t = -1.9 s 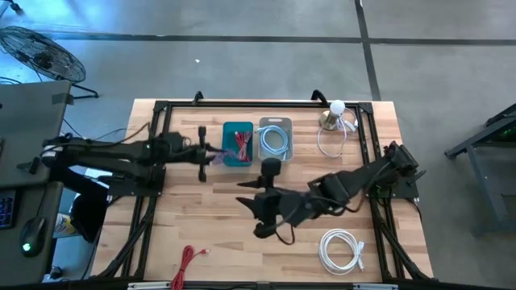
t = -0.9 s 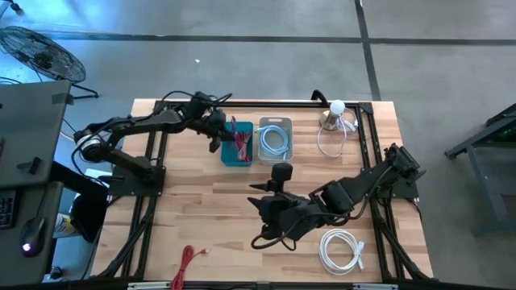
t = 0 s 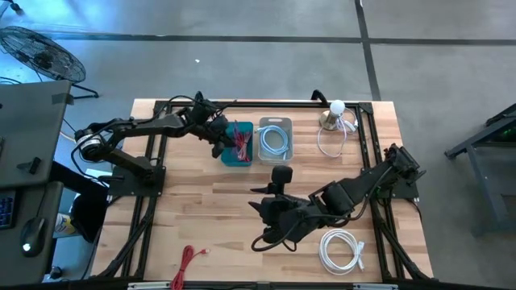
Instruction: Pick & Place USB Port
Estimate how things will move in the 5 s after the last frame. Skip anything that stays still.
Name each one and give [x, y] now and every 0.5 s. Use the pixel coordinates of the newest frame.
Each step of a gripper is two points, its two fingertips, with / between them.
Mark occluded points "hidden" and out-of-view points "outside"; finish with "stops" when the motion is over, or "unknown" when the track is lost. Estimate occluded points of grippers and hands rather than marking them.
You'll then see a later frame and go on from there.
robot's left gripper: [236, 144]/[236, 144] [235, 144]/[235, 148] [240, 140]/[238, 147] [203, 122]/[201, 134] [187, 135]/[186, 147] [197, 143]/[196, 154] [198, 143]/[197, 154] [201, 147]/[200, 157] stops
robot's right gripper: [251, 201]/[252, 190] [251, 202]/[253, 191] [252, 202]/[254, 191] [277, 189]/[280, 178] [327, 174]/[330, 165] [324, 210]/[326, 203] [325, 234]/[327, 229] [326, 243]/[329, 238] [331, 254]/[334, 251] [329, 253]/[332, 249] [326, 255]/[329, 252]

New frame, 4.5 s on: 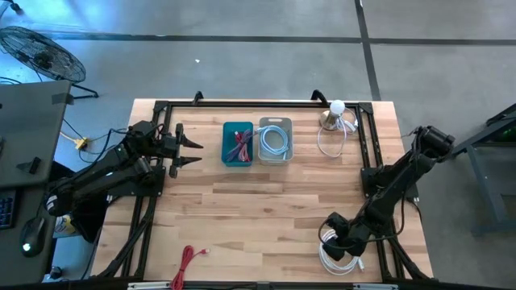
white coiled cable: [340, 251] [340, 251] [339, 251] [335, 250] [331, 251] [310, 233] [293, 199] [281, 163] [274, 141] stops
robot's right gripper: [329, 253]/[332, 249] [326, 255]/[329, 252] [321, 253]/[324, 250] [319, 251]/[322, 248] [315, 254]/[315, 253] [298, 245]/[299, 245] [286, 218]/[286, 218] [274, 176]/[274, 176] [267, 147]/[267, 147] stops

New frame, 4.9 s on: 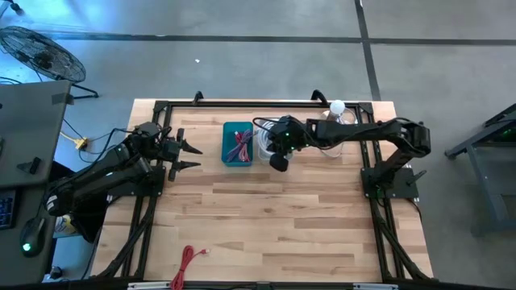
robot's left gripper: [202, 154]/[200, 164] [202, 154]/[200, 164] [202, 154]/[200, 164] [200, 152]/[197, 162] [177, 145]/[175, 157] [136, 143]/[137, 156] [133, 178]/[137, 192] [131, 211]/[135, 227] [137, 171]/[139, 181] [146, 142]/[147, 150] [149, 152]/[147, 161]
robot's right gripper: [267, 149]/[267, 149] [266, 153]/[267, 150] [259, 159]/[260, 154] [267, 186]/[264, 179] [274, 204]/[272, 197] [281, 211]/[279, 203] [284, 212]/[282, 204] [290, 223]/[287, 215] [291, 225]/[288, 217] [287, 217]/[286, 210] [279, 201]/[278, 193]

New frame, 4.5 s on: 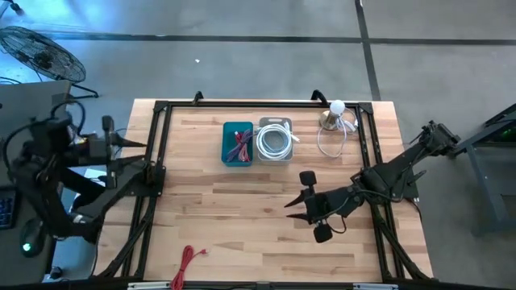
robot's left gripper: [146, 142]/[147, 150] [149, 152]/[147, 161] [152, 161]/[147, 168] [162, 170]/[156, 176] [165, 178]/[160, 183] [163, 185]/[157, 190] [152, 195]/[145, 199] [145, 204]/[137, 207] [184, 171]/[181, 178] [191, 192]/[187, 199] [190, 191]/[189, 198]
robot's right gripper: [287, 217]/[286, 210] [279, 201]/[278, 193] [263, 205]/[263, 198] [257, 217]/[256, 209] [257, 217]/[257, 210] [257, 213]/[257, 205] [255, 202]/[256, 195] [246, 203]/[248, 196] [248, 213]/[250, 205] [254, 229]/[255, 221] [261, 242]/[261, 234]

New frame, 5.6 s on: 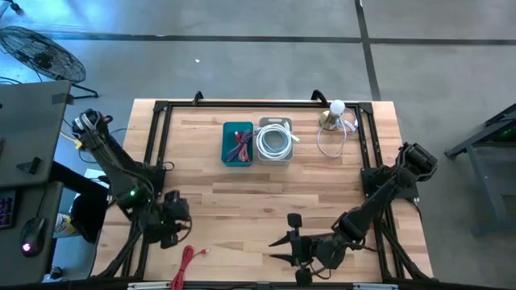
red bundled cable: [185, 267] [185, 267] [185, 267] [185, 267] [185, 267] [185, 267] [185, 267] [185, 267] [186, 268] [188, 266] [198, 248]
robot's left gripper: [190, 220]/[190, 227] [186, 237]/[187, 243] [183, 243]/[184, 249] [181, 248]/[182, 254] [184, 255]/[186, 262] [183, 256]/[184, 262] [186, 254]/[187, 261] [188, 255]/[189, 262] [189, 254]/[190, 261] [190, 257]/[190, 257] [201, 241]/[201, 241]
robot's right gripper: [270, 255]/[269, 247] [277, 269]/[275, 261] [283, 276]/[280, 268] [288, 281]/[285, 273] [287, 281]/[284, 273] [287, 281]/[284, 273] [287, 281]/[284, 273] [287, 281]/[284, 273] [292, 287]/[289, 279] stops

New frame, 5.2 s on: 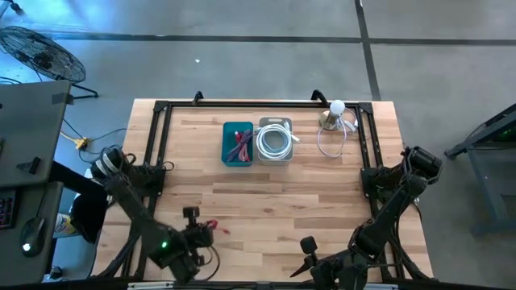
red bundled cable: [203, 238] [225, 195] [244, 160] [241, 155] [238, 151] [236, 149] stops
robot's left gripper: [209, 229]/[209, 229] [228, 189]/[228, 189] [245, 156]/[245, 156] [247, 121]/[247, 121] [244, 130]/[244, 130] [236, 140]/[236, 140] [240, 139]/[241, 141] [248, 135]/[252, 142] [237, 117]/[238, 130] [202, 116]/[204, 130] [187, 115]/[190, 128]
robot's right gripper: [295, 287]/[292, 279] [296, 286]/[293, 278] [297, 282]/[294, 275] [302, 264]/[299, 257] [305, 256]/[302, 249] [309, 262]/[307, 255] [309, 263]/[307, 256] [309, 263]/[307, 256] [308, 256]/[305, 248] [326, 201]/[323, 193] [349, 146]/[348, 137]

